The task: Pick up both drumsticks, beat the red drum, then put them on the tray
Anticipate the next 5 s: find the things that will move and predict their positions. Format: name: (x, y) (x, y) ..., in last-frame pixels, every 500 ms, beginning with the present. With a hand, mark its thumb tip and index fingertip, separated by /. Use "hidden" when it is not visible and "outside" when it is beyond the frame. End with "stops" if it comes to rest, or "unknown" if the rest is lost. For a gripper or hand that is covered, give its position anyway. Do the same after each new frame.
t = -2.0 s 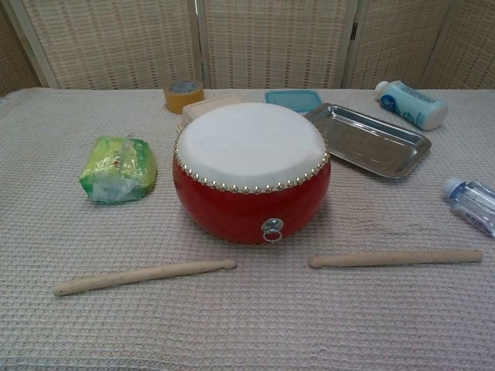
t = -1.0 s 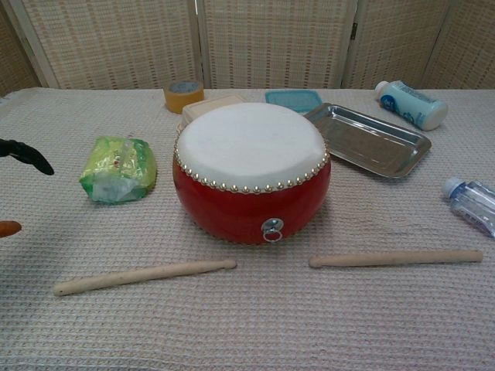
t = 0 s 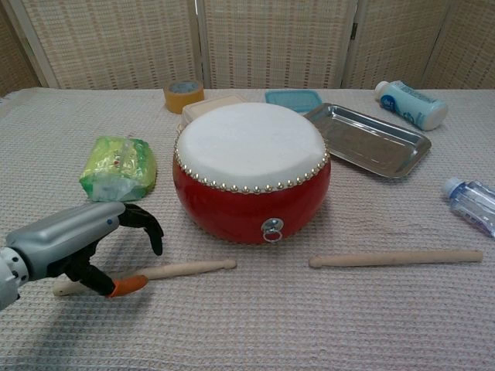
wooden drumstick: (145, 275) (145, 275) (145, 273) (128, 222) (76, 165) (53, 185) (42, 193) (40, 201) (48, 205) (62, 211) (66, 219)
left robot hand: (146, 279)/(159, 254) (160, 278)/(168, 256) (162, 282)/(167, 265) (134, 226)/(137, 207) (79, 163)/(87, 165) (66, 159)/(83, 148) (71, 166)/(75, 154) (95, 201)/(67, 196) (112, 240)/(67, 235) (118, 262)/(67, 256) (105, 251)/(54, 258)

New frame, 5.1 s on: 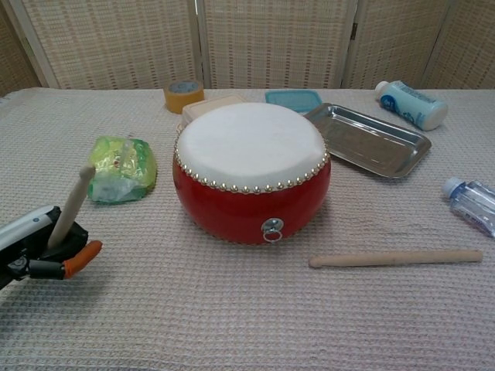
wooden drumstick: (65, 221) (19, 200) (0, 157) (0, 168) (0, 169) (0, 165) (0, 166) (0, 167) (0, 169) (0, 171) (0, 173)
wooden drumstick: (396, 258) (396, 258) (396, 258) (396, 258) (393, 249) (384, 204) (424, 174) (420, 209) (429, 223) (428, 225) (421, 238)
left robot hand: (101, 245)/(49, 256) (57, 209)/(8, 221) (15, 175)/(0, 181) (14, 187)/(0, 193) (12, 192)/(0, 196) (9, 189)/(0, 193) (15, 189)/(0, 194) (13, 191)/(0, 195) (11, 193)/(0, 197) stops
right robot hand: outside outside (405, 258)/(382, 228) (376, 266)/(362, 247) (366, 264)/(358, 250) (372, 202)/(364, 181) (430, 158)/(414, 153) (420, 156)/(392, 168) (424, 170)/(395, 181) (430, 212)/(419, 227) (412, 257)/(425, 265)

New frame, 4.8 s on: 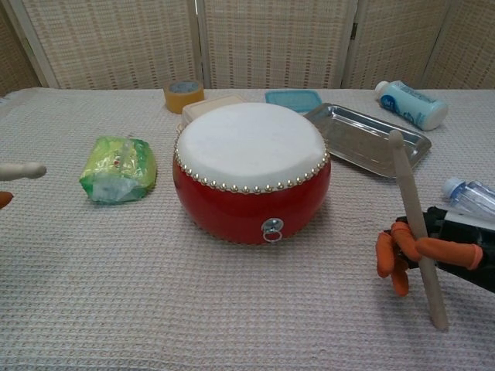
wooden drumstick: (0, 173) (0, 174) (0, 169) (0, 145) (31, 94) (100, 93) (119, 86) (141, 96) (157, 101) (151, 89) (163, 120)
wooden drumstick: (419, 230) (423, 249) (435, 259) (450, 180) (427, 108) (373, 74) (352, 91) (347, 98) (337, 92) (339, 106) (339, 73)
left robot hand: (12, 196)/(0, 200) (14, 196)/(0, 201) (11, 191)/(0, 196) (14, 166)/(0, 171) (50, 118)/(10, 116) (104, 114)/(62, 107) (116, 104)/(77, 97) (131, 111)/(98, 103) (145, 116)/(112, 107) (140, 106)/(104, 97) (151, 134)/(119, 126)
right robot hand: (418, 244)/(418, 258) (403, 277)/(437, 274) (398, 305)/(469, 290) (419, 237)/(487, 218) (416, 162)/(473, 132) (382, 111)/(416, 83) (365, 119)/(388, 96) (360, 126)/(383, 104) (349, 123)/(375, 99) (348, 137)/(373, 113) (347, 109)/(375, 83)

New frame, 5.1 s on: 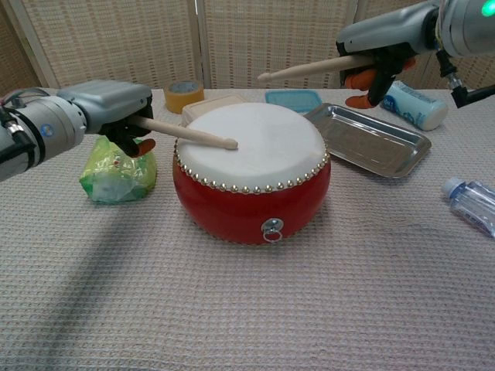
wooden drumstick: (166, 129) (165, 114) (150, 83) (162, 111) (157, 95) (163, 107) (168, 127) (156, 106) (133, 90) (75, 53) (52, 55)
wooden drumstick: (339, 64) (340, 100) (340, 112) (334, 99) (337, 111) (338, 102) (340, 82) (344, 104) (377, 77) (397, 91) (377, 109)
left robot hand: (154, 142)/(124, 134) (152, 130)/(119, 121) (138, 100)/(102, 91) (148, 126)/(115, 118) (144, 112)/(109, 103) (149, 123)/(115, 114) (152, 144)/(122, 136) (144, 122)/(109, 114) (126, 109)/(87, 101) (77, 81)/(31, 74) (58, 86)/(14, 79)
right robot hand: (346, 101)/(376, 74) (346, 132)/(374, 109) (346, 143)/(371, 121) (338, 131)/(365, 109) (341, 141)/(368, 120) (342, 134)/(369, 111) (344, 117)/(373, 92) (345, 132)/(372, 110) (372, 105)/(404, 81) (395, 116)/(421, 98) (377, 127)/(396, 118)

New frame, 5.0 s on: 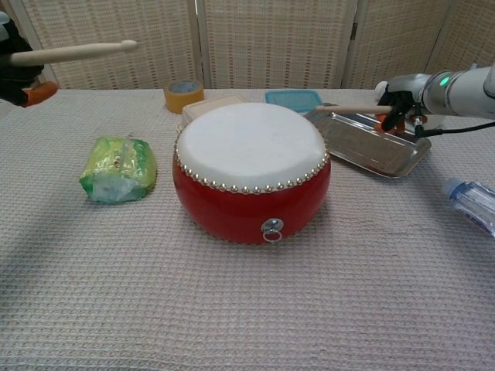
wooden drumstick: (51, 56) (42, 55) (42, 50) (49, 40) (90, 23) (141, 31) (175, 37) (194, 37) (203, 38) (209, 37) (219, 34)
wooden drumstick: (376, 110) (375, 120) (373, 132) (372, 145) stops
left robot hand: (56, 86)/(12, 80) (50, 86)/(6, 80) (50, 82)/(5, 75) (56, 72)/(9, 65) (91, 54)/(47, 45) (132, 59)/(93, 48) (157, 63)/(125, 51) (172, 60)/(141, 46) (180, 58)/(149, 44) (184, 60)/(156, 47) (187, 63)/(168, 64)
right robot hand: (376, 128)/(394, 119) (363, 134)/(370, 119) (359, 132)/(361, 103) (355, 123)/(354, 81) (360, 64)/(342, 29) (321, 39)/(304, 12) (237, 72)/(216, 34) (213, 74)/(204, 32) (204, 71)/(204, 31) (195, 61)/(204, 28) (199, 57)/(207, 24)

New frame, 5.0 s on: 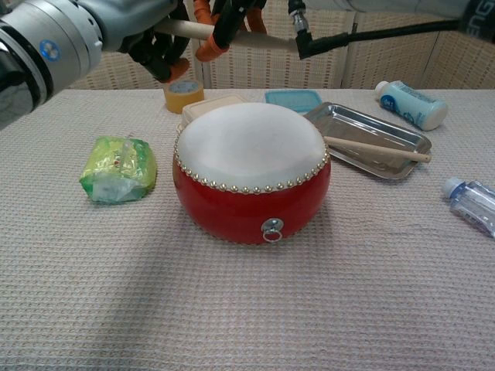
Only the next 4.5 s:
wooden drumstick: (218, 34) (224, 39) (238, 43) (291, 37) (377, 44) (397, 97) (381, 126) (377, 133) (379, 134) (380, 146)
left robot hand: (187, 63)/(167, 63) (189, 76)/(177, 68) (188, 79)/(193, 13) (167, 78)/(175, 1) (129, 75)/(131, 1) (95, 85)/(104, 5) (73, 90)/(81, 10) (59, 87)/(64, 10) (43, 78)/(38, 8) outside
right robot hand: (198, 56)/(207, 24) (206, 61)/(214, 29) (219, 66)/(227, 34) (282, 61)/(290, 29) (366, 64)/(376, 37) (401, 105)/(408, 87) (388, 134)/(390, 119) (381, 134)/(364, 98) (388, 115)/(369, 73) outside

